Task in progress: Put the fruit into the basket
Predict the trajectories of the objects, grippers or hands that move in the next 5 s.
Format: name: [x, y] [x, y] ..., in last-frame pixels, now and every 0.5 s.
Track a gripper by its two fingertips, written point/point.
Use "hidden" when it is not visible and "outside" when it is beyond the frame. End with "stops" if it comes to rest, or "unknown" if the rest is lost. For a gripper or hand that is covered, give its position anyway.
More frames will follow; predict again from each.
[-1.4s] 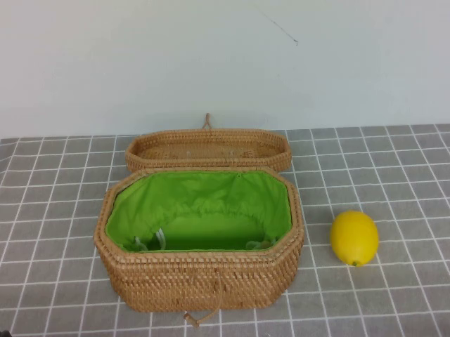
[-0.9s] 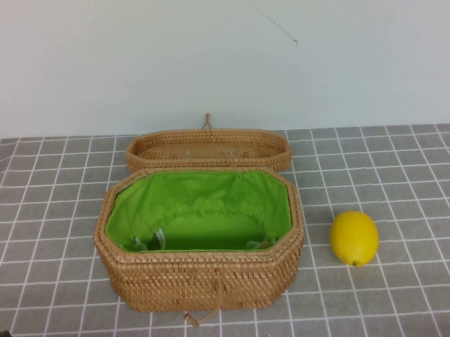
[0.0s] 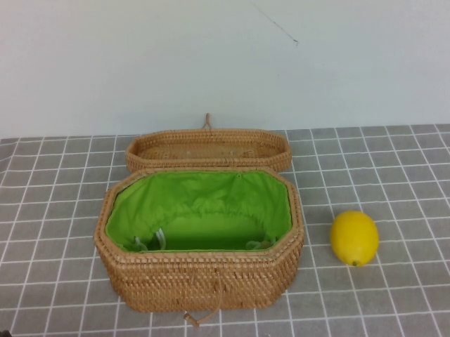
yellow lemon: [354, 238] [354, 238] [354, 238] [354, 238] [355, 238] [355, 239] [357, 240] [359, 215] [334, 186] [276, 211] [231, 235]
robot's right gripper: outside outside outside outside [399, 197]/[402, 198] [357, 200]/[396, 204] [333, 230]/[378, 235] [335, 239]/[370, 242] [283, 154]/[313, 139] [215, 222]/[238, 200] [216, 237]/[245, 212]

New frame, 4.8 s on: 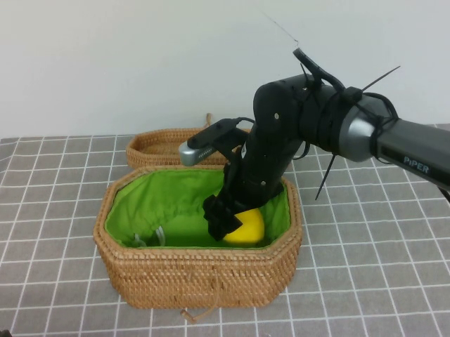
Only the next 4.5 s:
yellow lemon: [242, 225] [215, 250] [215, 254] stops
robot's right gripper: [216, 237]/[243, 213] [211, 187]/[239, 163] [240, 55]/[240, 54] [337, 4]/[337, 4] [426, 215]/[426, 215] outside outside outside outside outside

